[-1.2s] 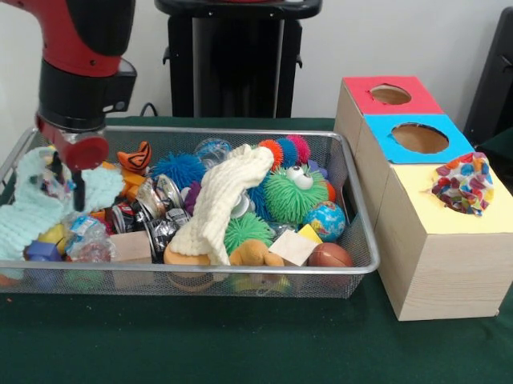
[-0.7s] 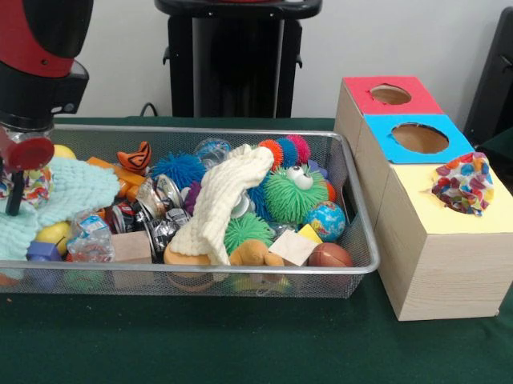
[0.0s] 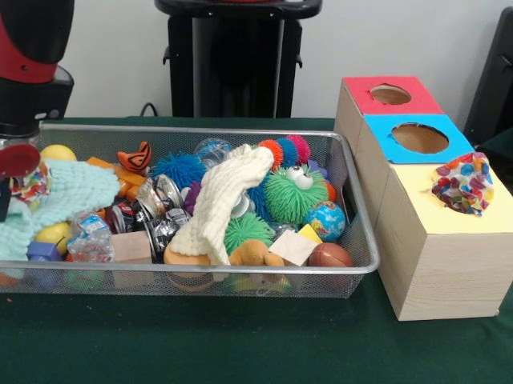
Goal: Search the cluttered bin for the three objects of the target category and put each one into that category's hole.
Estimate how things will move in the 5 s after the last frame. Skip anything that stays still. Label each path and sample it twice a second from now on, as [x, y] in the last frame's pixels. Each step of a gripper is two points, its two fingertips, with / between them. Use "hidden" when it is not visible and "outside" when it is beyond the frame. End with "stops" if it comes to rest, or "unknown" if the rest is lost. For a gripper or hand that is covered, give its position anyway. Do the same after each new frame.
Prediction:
crumpled polka-dot paper: [21, 181] [26, 177] [26, 176] [25, 176] [15, 181] [3, 188] [4, 195] [9, 205] [38, 184] [87, 139] [138, 116]
gripper: outside [23, 192]/[10, 173] [60, 158]/[46, 137] [53, 166]/[40, 146] [13, 182]/outside outside outside outside [22, 173]/[22, 173] [65, 123]/[65, 123] [105, 100]/[105, 100]

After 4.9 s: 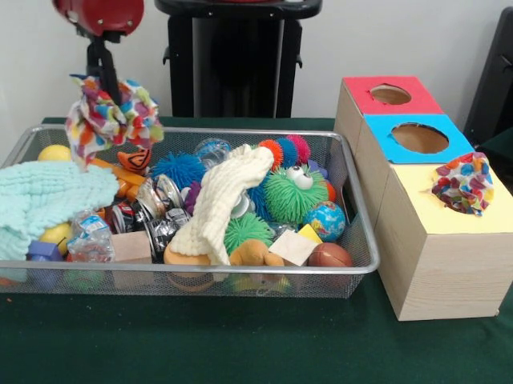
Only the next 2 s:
crumpled polka-dot paper: [112, 117] [242, 113] [358, 104] [421, 105] [450, 124]
gripper: [93, 101]/[93, 101] [211, 101]/[211, 101] [331, 92]/[331, 92] [399, 91]/[399, 91] [427, 110]/[427, 110]

